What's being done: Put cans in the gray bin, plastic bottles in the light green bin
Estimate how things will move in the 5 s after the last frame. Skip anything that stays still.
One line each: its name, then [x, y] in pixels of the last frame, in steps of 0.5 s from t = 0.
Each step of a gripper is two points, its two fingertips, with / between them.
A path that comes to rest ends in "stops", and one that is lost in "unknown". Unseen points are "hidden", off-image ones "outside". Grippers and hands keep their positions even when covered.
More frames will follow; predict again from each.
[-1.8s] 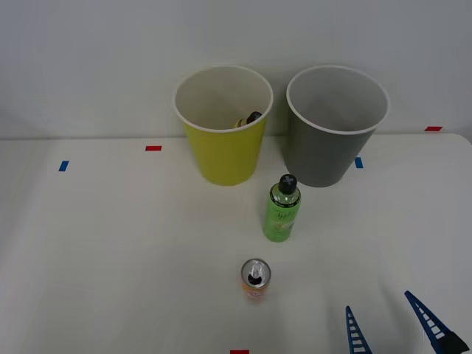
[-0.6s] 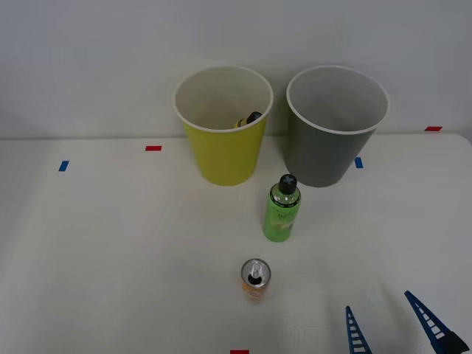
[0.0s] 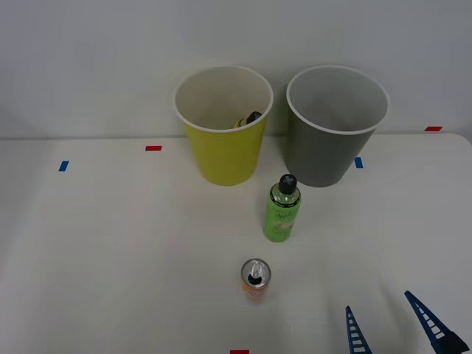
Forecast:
robot's right gripper: [351, 311]/[405, 298] [351, 311]/[405, 298] [351, 311]/[405, 298] [351, 311]/[405, 298] [350, 313]/[404, 300] [337, 320]/[390, 302] [327, 315]/[379, 300] [304, 314]/[353, 290] [286, 318]/[332, 287] [265, 308]/[309, 274] [264, 307]/[308, 273]

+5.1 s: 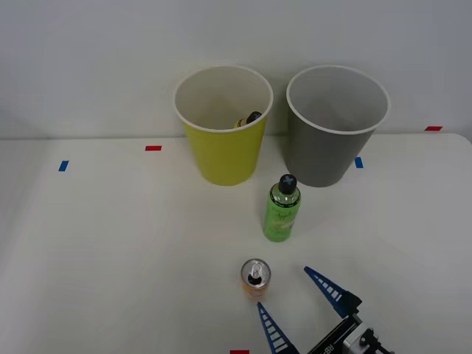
orange and white can: [255, 281] [255, 281] [255, 281] [255, 281] [258, 278] [260, 276] [273, 274] [284, 267] [291, 249] [292, 204] [310, 127]
robot's right gripper: [262, 306]/[305, 272] [246, 296]/[287, 262] [239, 285]/[278, 250] [230, 285]/[269, 249] [240, 277]/[265, 253] [248, 264]/[249, 264] [262, 260]/[263, 260] [272, 252]/[273, 251] [281, 241]/[281, 240] [283, 192]/[284, 191] [300, 103]/[301, 103]

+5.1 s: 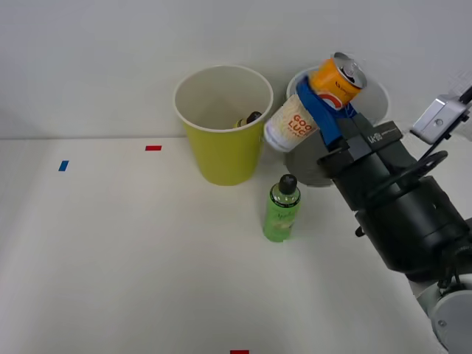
orange and white can: [316, 102] [337, 45] [348, 40] [356, 39] [356, 48] [339, 83] hidden [330, 140] hidden hidden hidden
robot's right gripper: [310, 79]/[311, 79] [335, 22]/[335, 22] [345, 25]/[346, 25] [357, 19]/[358, 19] [354, 24]/[359, 24] [332, 26]/[375, 23] [330, 26]/[377, 23] [329, 27]/[377, 24] [350, 63]/[401, 58] [370, 108]/[424, 106] [373, 155]/[433, 157]

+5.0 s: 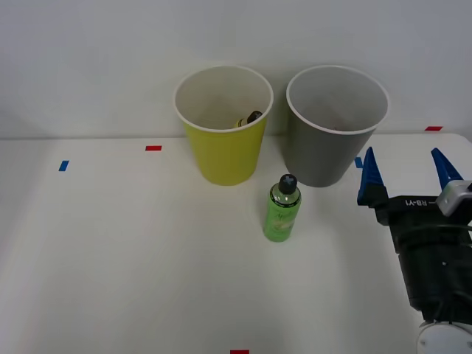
robot's right gripper: [373, 155]/[433, 157] [378, 197]/[439, 203] [381, 214]/[441, 225] [377, 225]/[432, 240] [368, 234]/[415, 254] [357, 252]/[398, 266] [334, 274]/[377, 277] [323, 281]/[368, 272] [346, 275]/[386, 273] [334, 283]/[377, 275] [340, 284]/[382, 276]

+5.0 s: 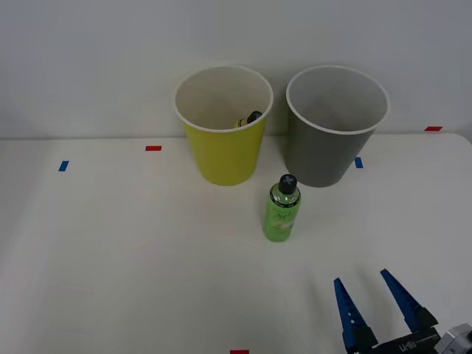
robot's right gripper: [340, 284]/[382, 276] [369, 290]/[407, 285] [356, 302]/[415, 289] [355, 307]/[409, 289] [354, 319]/[409, 297] [380, 326]/[441, 312] [412, 323]/outside [381, 323]/[441, 327] [387, 319]/[449, 317] [385, 317]/[447, 314] [385, 314]/[449, 310]

